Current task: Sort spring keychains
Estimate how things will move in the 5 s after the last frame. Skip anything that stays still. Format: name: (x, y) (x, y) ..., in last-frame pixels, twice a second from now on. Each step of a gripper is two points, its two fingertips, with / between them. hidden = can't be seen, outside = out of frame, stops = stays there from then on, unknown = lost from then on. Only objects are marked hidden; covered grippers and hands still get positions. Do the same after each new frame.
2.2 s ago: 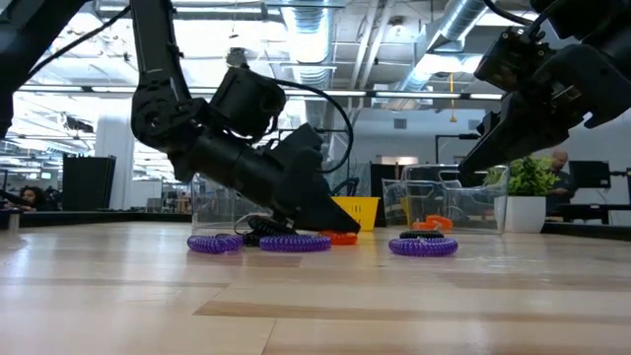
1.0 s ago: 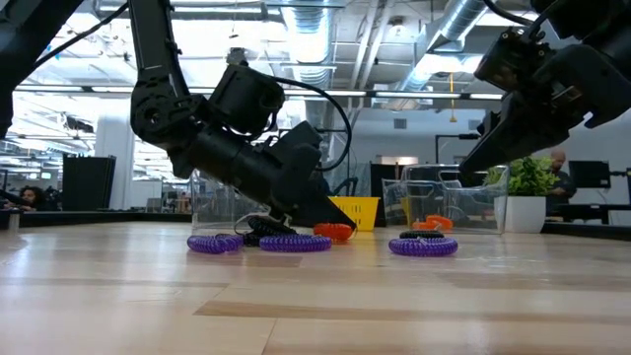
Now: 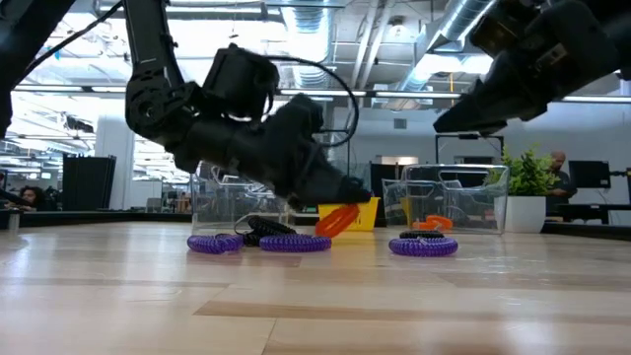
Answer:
orange spring keychain: (337, 221) (339, 123) (319, 101) (317, 138) (323, 145) (326, 144) (324, 140) (320, 137) stops
robot's left gripper: (369, 196)/(369, 196) (368, 86)/(368, 86) (343, 70)/(342, 70) (344, 108)/(344, 108) (350, 109)/(350, 109) stops
robot's right gripper: (439, 125)/(435, 130) (416, 70)/(412, 75) (388, 48)/(388, 52) (371, 106)/(370, 109) (344, 139)/(342, 140) (342, 134)/(340, 136) (339, 132)/(337, 134) (336, 117)/(335, 120) (336, 123)/(336, 123) stops

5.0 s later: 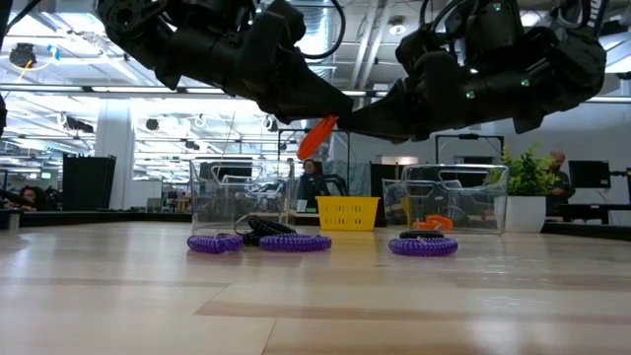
orange spring keychain: (317, 138) (327, 135) (357, 126) (394, 126) (421, 140) (428, 160) (433, 205) (429, 210) (434, 222) stops
robot's left gripper: (350, 111)/(351, 106) (346, 121)/(347, 118) (340, 134)/(341, 132) (341, 133)/(342, 129) (324, 155)/(325, 151) (308, 174)/(308, 170) (310, 171)/(310, 167) (310, 171)/(310, 167) (310, 171)/(310, 167) (309, 173)/(309, 169) (305, 176)/(304, 173)
robot's right gripper: (336, 125)/(336, 125) (338, 130)/(338, 130) (374, 96)/(374, 96) (402, 106)/(402, 107) (426, 126)/(426, 126) (428, 143)/(428, 143) (434, 189)/(434, 189) (427, 197)/(429, 198) (422, 195)/(428, 196) (387, 115)/(391, 117) (375, 102)/(375, 104)

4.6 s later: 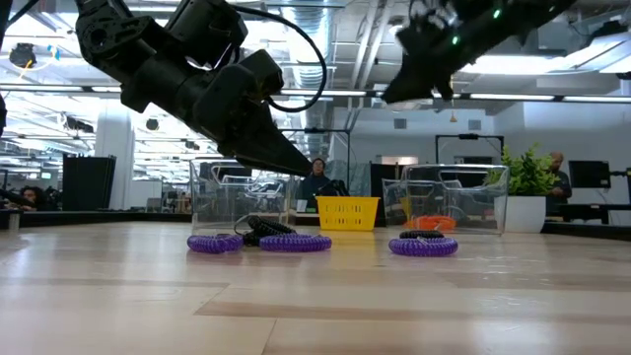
robot's right gripper: (381, 99)/(385, 102) (378, 117)/(377, 118) (424, 199)/(420, 196) (439, 225)/(434, 220) (436, 227)/(431, 220) (432, 225)/(427, 218) (424, 223)/(420, 217) (422, 228)/(416, 222) (414, 252)/(409, 245) (410, 245)/(407, 240) (410, 244)/(408, 242)

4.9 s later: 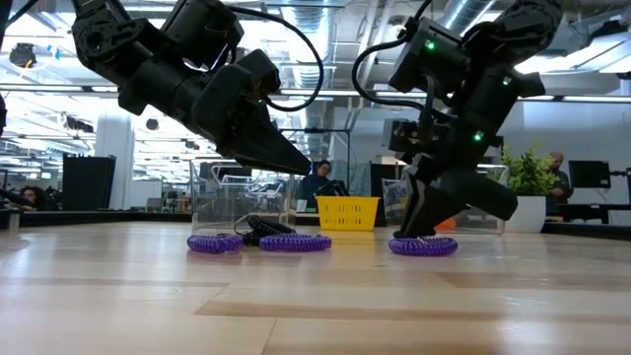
black spring keychain: (414, 234) (406, 229) (388, 208) (369, 182) (358, 174) (352, 169) (343, 159) stops
robot's right gripper: (410, 245)/(408, 242) (406, 231)/(405, 230) (383, 194)/(382, 193) (367, 170)/(366, 169) (353, 160)/(352, 159) (349, 156)/(348, 155) (345, 159)/(344, 157) (329, 138)/(328, 137) (338, 153)/(337, 152) (338, 158)/(338, 156) (332, 151)/(332, 150)

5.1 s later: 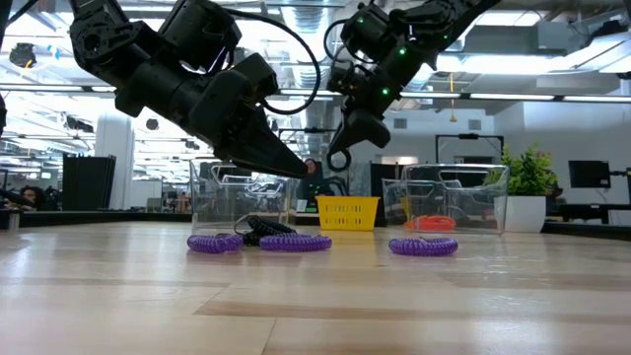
robot's left gripper: (305, 175)/(305, 172) (305, 175)/(305, 172) (305, 175)/(305, 172) (279, 197)/(273, 193) (251, 191)/(236, 184) (261, 194)/(255, 193) (247, 213)/(241, 211) (245, 215)/(239, 214) (245, 215)/(239, 215) (250, 213)/(245, 214) (245, 217)/(238, 218)
robot's right gripper: (332, 151)/(332, 150) (336, 154)/(337, 151) (330, 128)/(331, 126) (380, 121)/(378, 120) (414, 153)/(412, 151) (412, 142)/(410, 141) (409, 134)/(406, 134) (403, 130)/(402, 131) (399, 154)/(400, 152) (394, 159)/(395, 157) (394, 159)/(395, 156)

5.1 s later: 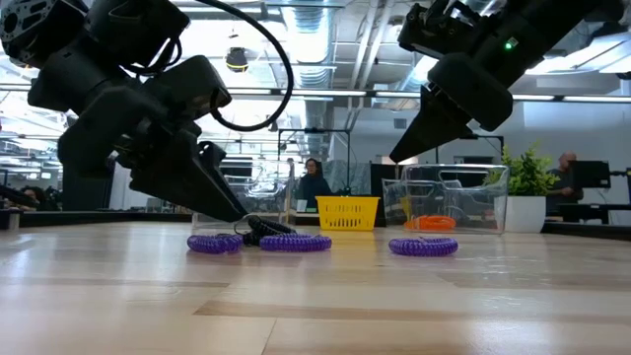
purple spring keychain: (215, 244) (215, 244) (221, 244) (230, 244) (240, 245) (250, 245) stops
purple spring keychain: (295, 243) (295, 243) (297, 243) (301, 243) (305, 243) (313, 243) stops
robot's left gripper: (243, 217)/(236, 218) (244, 216)/(236, 218) (245, 215)/(239, 216) (243, 214)/(236, 213) (269, 240)/(264, 243) (279, 211)/(275, 211) (277, 217)/(273, 217) (272, 223)/(270, 222) (274, 221)/(273, 220) (271, 221)/(263, 224) (275, 206)/(269, 215)

